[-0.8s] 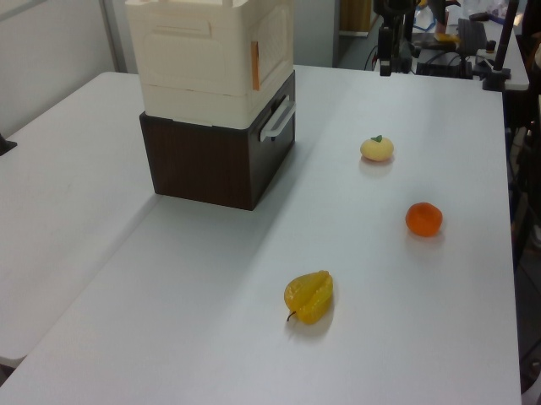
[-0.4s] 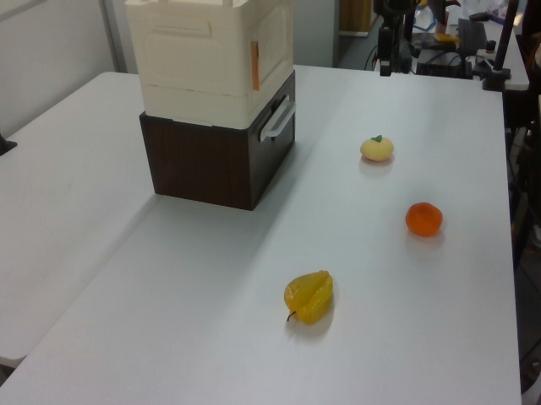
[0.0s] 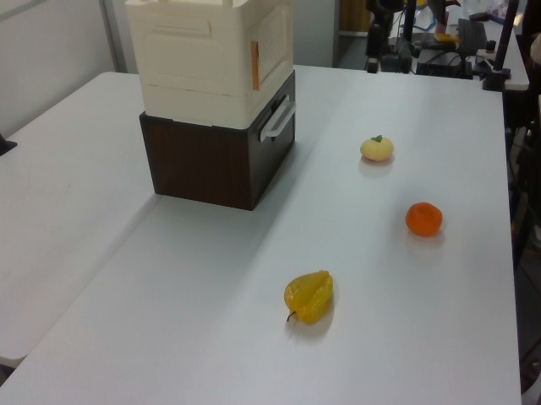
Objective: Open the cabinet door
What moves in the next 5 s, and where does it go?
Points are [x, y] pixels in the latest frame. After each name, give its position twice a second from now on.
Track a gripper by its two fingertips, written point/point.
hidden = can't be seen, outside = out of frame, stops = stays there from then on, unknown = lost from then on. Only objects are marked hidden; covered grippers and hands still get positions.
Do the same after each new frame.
cream cabinet door with copper handle: [270, 48] [270, 48] [270, 48] [270, 48] [270, 48] [270, 48] [272, 48] [275, 48] [278, 48] [280, 48] [283, 48]
gripper: [381, 57]/[373, 74] [325, 50]/[310, 64] [283, 46]/[266, 59] [269, 53]/[257, 66] [262, 60]/[255, 68] [259, 64]/[257, 66] [264, 64]/[262, 67] [281, 70]/[277, 75] [306, 40]/[291, 56] [297, 5]/[281, 19] [272, 16]/[256, 30]

